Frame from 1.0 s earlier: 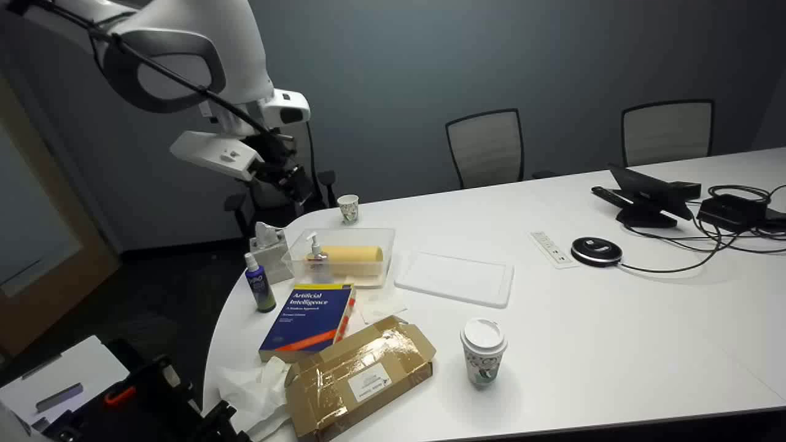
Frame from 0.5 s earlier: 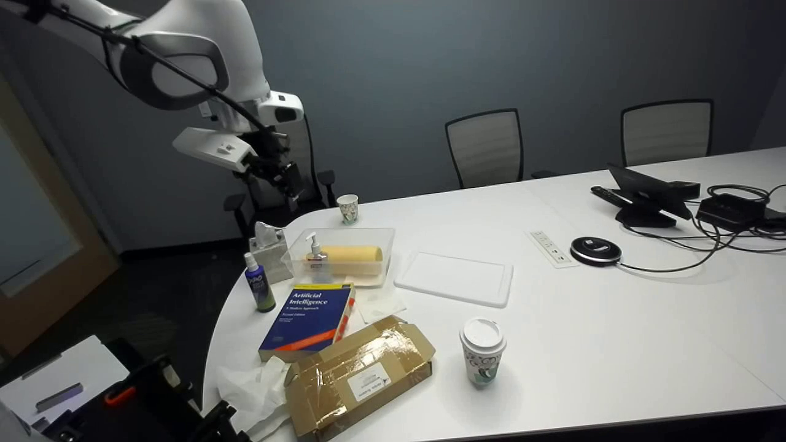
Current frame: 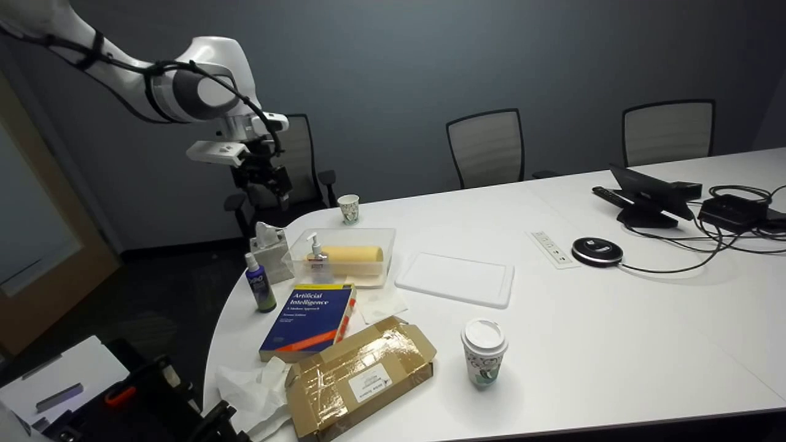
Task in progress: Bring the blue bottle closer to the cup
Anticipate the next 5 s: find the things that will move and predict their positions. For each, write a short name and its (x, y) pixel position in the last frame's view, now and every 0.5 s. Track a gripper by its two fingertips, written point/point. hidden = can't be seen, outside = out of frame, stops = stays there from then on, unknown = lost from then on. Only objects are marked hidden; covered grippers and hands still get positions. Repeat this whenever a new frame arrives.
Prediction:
blue spray bottle: (259, 285) (259, 285) (259, 285) (259, 285) (259, 285) (259, 285) (259, 284) (265, 277) (289, 269) (336, 263) (384, 256)
gripper: (285, 208)/(258, 203) (286, 225)/(261, 222) (268, 237)/(244, 232) (251, 255)/(230, 247) (252, 266)/(234, 255) (257, 269)/(242, 261) (257, 267)/(251, 264) (261, 264)/(255, 262) (276, 244)/(270, 241) (337, 227)/(330, 224) (386, 225)/(379, 221)

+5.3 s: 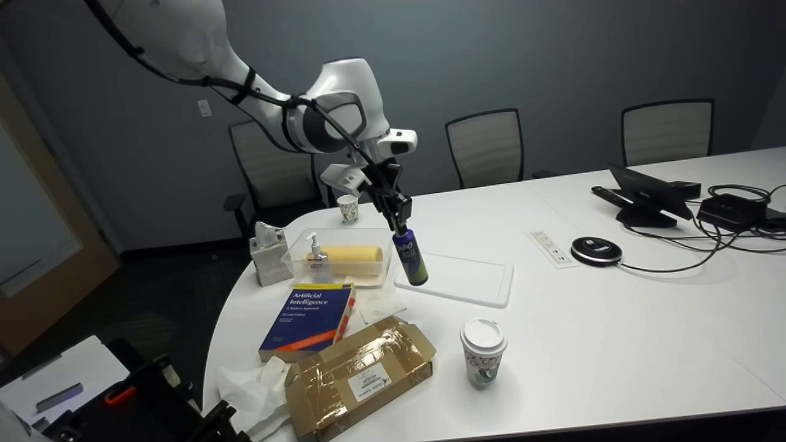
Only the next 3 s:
blue spray bottle: (409, 253) (433, 274) (448, 291) (447, 300) stops
gripper: (404, 232)/(397, 229) (431, 255)/(424, 250) (449, 274)/(443, 268) (447, 286)/(441, 280) (455, 280)/(439, 264) (432, 226)/(411, 215) (388, 202)/(366, 196)

